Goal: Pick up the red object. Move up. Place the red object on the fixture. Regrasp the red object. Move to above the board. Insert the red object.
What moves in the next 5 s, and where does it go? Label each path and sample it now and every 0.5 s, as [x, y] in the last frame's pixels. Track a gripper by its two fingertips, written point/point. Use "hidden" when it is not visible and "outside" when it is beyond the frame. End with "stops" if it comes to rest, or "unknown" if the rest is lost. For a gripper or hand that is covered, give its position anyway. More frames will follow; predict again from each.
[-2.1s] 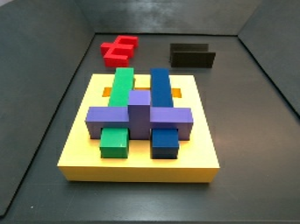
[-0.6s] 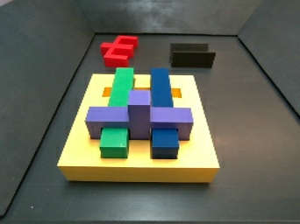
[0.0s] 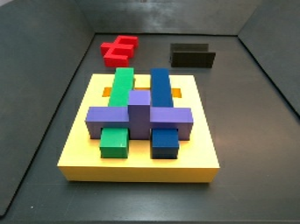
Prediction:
robot gripper: outside [137, 2]/[141, 0] [131, 3]/[135, 0] [118, 8]/[124, 0] [108, 18]/[115, 8] [101, 25]/[110, 15] [99, 31]/[109, 20] [99, 40]/[109, 29] [100, 51]/[110, 38] [100, 56]/[109, 43] [102, 58]/[110, 46]

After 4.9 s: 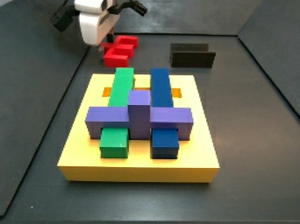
red three-pronged block: [120, 51] [120, 50] [120, 51] [121, 51] [121, 46] [124, 39] [130, 31] [139, 29] [149, 28] [160, 26] [168, 22]
robot gripper: [102, 58]/[111, 45] [104, 55]/[109, 47] [106, 55]/[110, 48] [107, 55]/[111, 49] [106, 50]/[110, 43] [109, 42]/[113, 36] [114, 34]/[118, 29] [124, 32]/[126, 26] [135, 31]/[135, 25] [146, 30]/[143, 24] [155, 27]/[149, 21]

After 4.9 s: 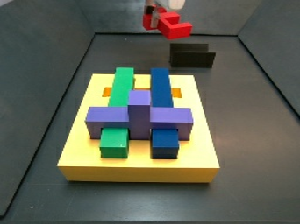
red three-pronged block: [166, 22] [172, 20] [178, 19] [179, 20] [180, 21] [184, 23] [188, 25] [190, 27] [192, 30] [194, 33] [194, 37]
robot gripper: [154, 28]/[148, 22] [162, 26]/[154, 21] [170, 25]/[160, 21] [174, 25]/[162, 21] [178, 24]/[164, 22] [184, 25]/[169, 23] [190, 25]/[175, 24] [195, 26]/[180, 25] [200, 27]/[185, 26] [205, 28]/[189, 28] [206, 33]/[191, 32]

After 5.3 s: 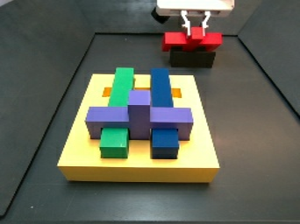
red three-pronged block: [192, 41] [190, 47] stops
robot gripper: [204, 36]/[189, 36] [208, 42]/[178, 41] [211, 39]/[180, 37] [216, 32]/[183, 29] [216, 31]/[185, 25] [214, 29]/[185, 23] [215, 25]/[186, 22] [216, 22]/[186, 21] [214, 30]/[184, 30] [212, 39]/[182, 38] [210, 43]/[180, 43]

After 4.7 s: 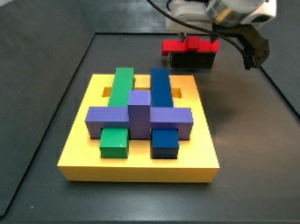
red three-pronged block: [190, 47] [190, 47] [190, 47] [190, 47] [190, 47] [190, 47] [190, 47] [190, 47] [189, 46] [189, 39] [191, 27]
robot gripper: [211, 42]/[181, 42] [210, 44]/[180, 44] [208, 46]/[179, 46] [208, 47]/[179, 46] [207, 47]/[178, 47] [205, 48]/[176, 48] [203, 49]/[174, 49] [202, 50]/[174, 49] [198, 48]/[181, 48] [199, 40]/[185, 40] [201, 27]/[186, 27]

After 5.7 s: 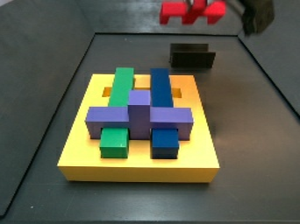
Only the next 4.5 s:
red three-pronged block: [193, 10] hidden hidden hidden hidden [175, 0] [147, 6] [147, 21] [147, 36] [143, 54]
robot gripper: [205, 9]/[188, 9] outside outside outside outside outside outside outside [160, 28]/[134, 28] [156, 48]/[131, 48]

